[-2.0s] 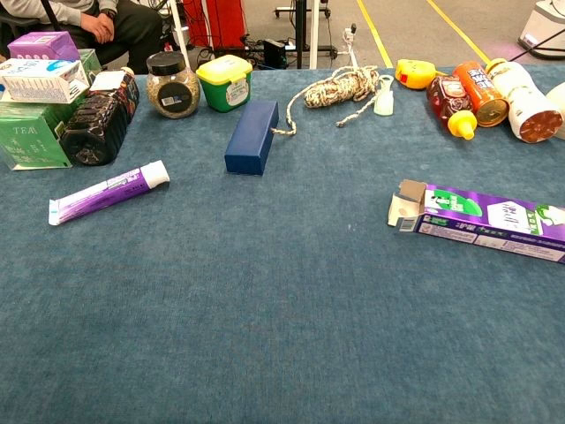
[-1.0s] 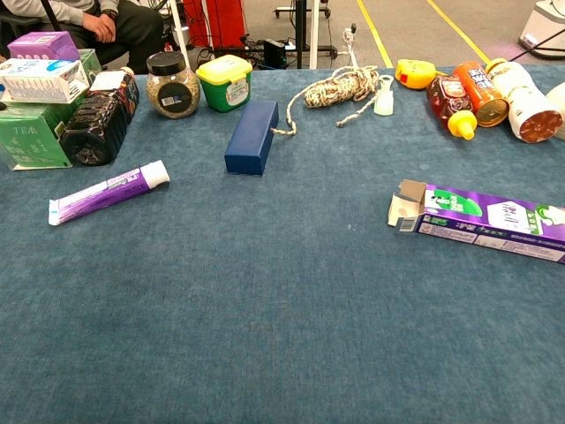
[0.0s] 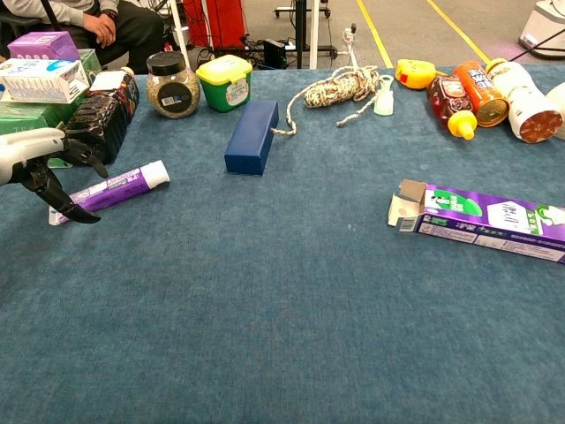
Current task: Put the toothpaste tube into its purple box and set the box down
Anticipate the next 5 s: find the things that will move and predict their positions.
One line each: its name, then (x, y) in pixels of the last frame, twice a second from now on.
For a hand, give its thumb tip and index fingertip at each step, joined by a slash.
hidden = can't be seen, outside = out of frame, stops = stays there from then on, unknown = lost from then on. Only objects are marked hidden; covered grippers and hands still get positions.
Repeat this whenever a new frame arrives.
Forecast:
purple toothpaste tube with white cap: (109, 193) (110, 193) (108, 198) (103, 186) (99, 154) (93, 100) (86, 56) (61, 23) (48, 22) (46, 29) (49, 35)
left robot hand: (100, 219)/(107, 176) (110, 219)/(112, 180) (110, 212)/(109, 184) (103, 198)/(103, 173) (99, 164)/(98, 139) (88, 111)/(91, 84) (75, 68)/(81, 37) (48, 37)/(55, 0) (36, 36)/(42, 0) (37, 42)/(40, 4) (42, 47)/(43, 12)
right robot hand: outside outside outside outside outside outside outside (515, 234)/(486, 143) (469, 239)/(453, 152) (469, 236)/(455, 154) (490, 243)/(476, 175)

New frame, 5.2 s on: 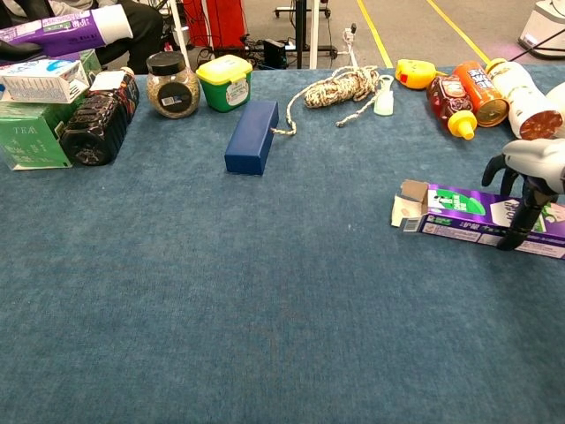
purple toothpaste tube with white cap: (49, 37) (56, 42) (92, 60) (127, 85) (169, 94) (193, 104) (210, 117) (212, 121) (212, 121) (231, 120) (252, 97)
purple toothpaste box: (494, 222) (488, 201) (440, 175) (402, 141) (389, 138) (378, 146) (368, 152) (368, 149) (369, 145) (356, 142) (356, 124)
left robot hand: (43, 49)/(44, 16) (49, 52)/(49, 23) (81, 71)/(90, 42) (116, 94)/(131, 66) (160, 103)/(175, 74) (185, 114)/(198, 86) (202, 127)/(214, 99) (203, 131)/(217, 104) (204, 131)/(216, 104) (226, 132)/(237, 104) (246, 120)/(263, 89)
right robot hand: (498, 246)/(485, 184) (488, 226)/(479, 170) (440, 202)/(421, 141) (405, 171)/(385, 107) (393, 169)/(373, 103) (384, 178)/(363, 111) (374, 185)/(355, 117) (374, 181)/(355, 114) (374, 177)/(356, 109) (360, 175)/(342, 106) (357, 157)/(347, 86)

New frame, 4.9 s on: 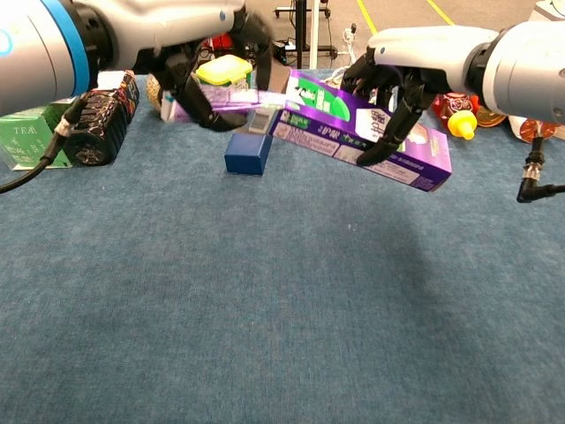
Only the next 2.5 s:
purple toothpaste tube with white cap: (250, 105) (269, 41) hidden hidden hidden hidden
purple toothpaste box: (355, 129) (361, 89) (401, 64) (448, 98) (458, 148) (450, 194)
right robot hand: (357, 163)/(344, 92) (362, 121)/(362, 47) (399, 93)/(410, 19) (448, 126)/(439, 60) (460, 172)/(428, 104) (452, 212)/(402, 135)

